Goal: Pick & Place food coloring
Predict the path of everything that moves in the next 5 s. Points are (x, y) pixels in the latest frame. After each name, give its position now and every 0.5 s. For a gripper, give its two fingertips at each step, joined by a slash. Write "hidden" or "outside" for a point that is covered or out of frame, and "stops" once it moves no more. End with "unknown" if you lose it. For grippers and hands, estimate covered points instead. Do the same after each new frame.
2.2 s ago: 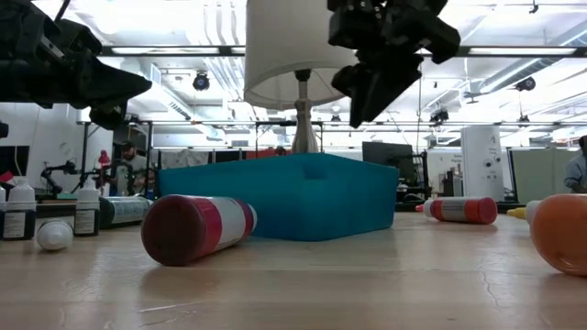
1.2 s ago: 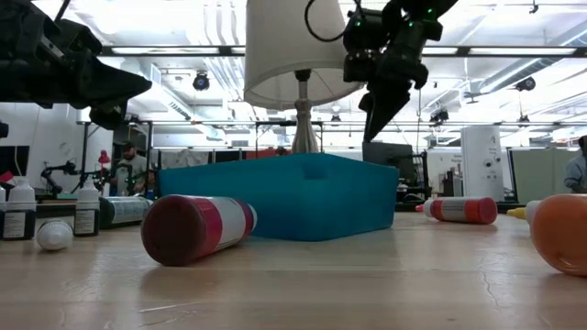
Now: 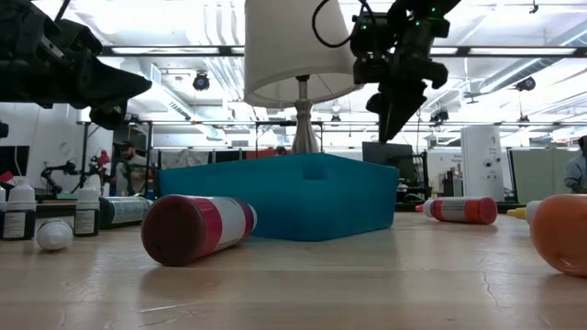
robot's right gripper: (386, 138)/(380, 142) (399, 133)/(394, 136) (398, 153)/(394, 155) (380, 172)/(377, 173) (368, 178)/(366, 178) (362, 167)/(362, 170) (365, 183)/(363, 185) (377, 191)/(373, 192) (378, 193)/(373, 194) (379, 195)/(374, 195) (377, 199)/(371, 199)

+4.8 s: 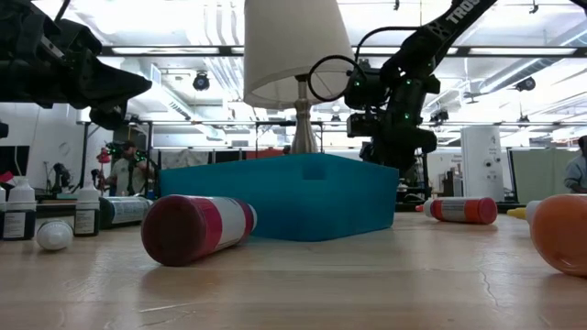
small dark food coloring bottle: hidden hidden hidden hidden hidden hidden (364, 149) (337, 130) (319, 136) (316, 150) hidden
robot's right gripper: (377, 196)/(371, 197) (373, 199)/(368, 199) (373, 200)/(369, 200) (372, 200)/(370, 200) (373, 193)/(371, 193) (373, 163)/(371, 163) (359, 138)/(357, 139) (332, 116)/(330, 118) (317, 117)/(314, 118) (306, 143)/(303, 144) (307, 167)/(303, 167)

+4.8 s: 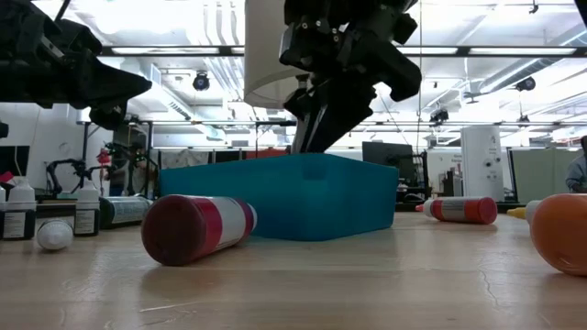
robot's right gripper: (306, 157)/(303, 157) (305, 176)/(301, 176) (305, 181)/(302, 181) (309, 185)/(306, 185) (305, 184)/(302, 183) (293, 158)/(290, 159) (304, 180)/(301, 180) (299, 186)/(296, 186) (302, 191)/(298, 191) (303, 196)/(299, 196) (306, 197)/(297, 197)

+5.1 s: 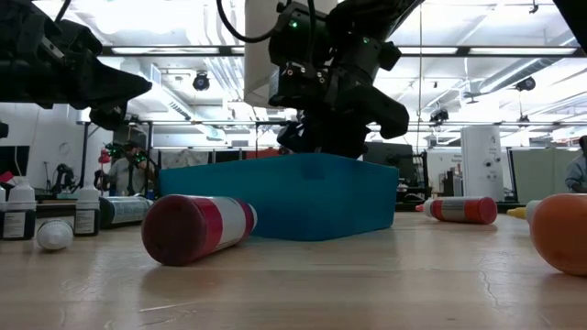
robot's right gripper: (306, 197)/(297, 197) (305, 174)/(296, 176) (318, 126)/(311, 131) (355, 127)/(354, 131) (394, 148)/(400, 153) (399, 148)/(407, 154) (402, 160)/(421, 168) (407, 180)/(425, 185) (419, 198)/(436, 200) (419, 213)/(437, 212) (422, 213)/(435, 212)

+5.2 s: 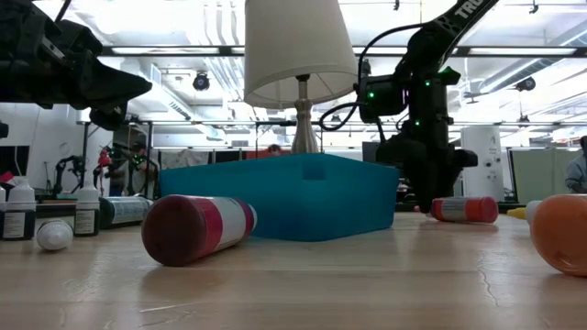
red food coloring bottle: (460, 210) (457, 200) (441, 143) (392, 113) (351, 112) (295, 113) (287, 124) (291, 132) (295, 139) (300, 147) (291, 159)
robot's right gripper: (424, 213)/(432, 212) (420, 202)/(427, 202) (402, 138)/(408, 143) (354, 97)/(358, 105) (330, 91)/(335, 98) (276, 83)/(281, 89) (269, 95)/(274, 99) (291, 104)/(296, 108) (289, 95)/(291, 99) (292, 124)/(293, 126) (282, 133)/(285, 136)

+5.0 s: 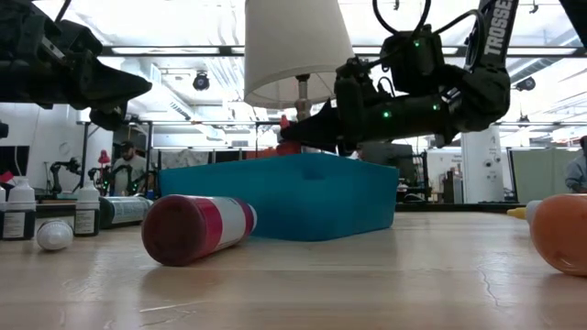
red food coloring bottle: (291, 159) (288, 165) (286, 170) (287, 175) (289, 178) (291, 174) (291, 176) (291, 180) (293, 181) hidden hidden
robot's right gripper: (282, 133)/(285, 136) (274, 127)/(276, 130) (277, 143)/(279, 145) (280, 150)/(282, 152) (283, 151)/(285, 153) (287, 147)/(289, 149) (284, 152)/(287, 155) (285, 153)/(288, 155) stops

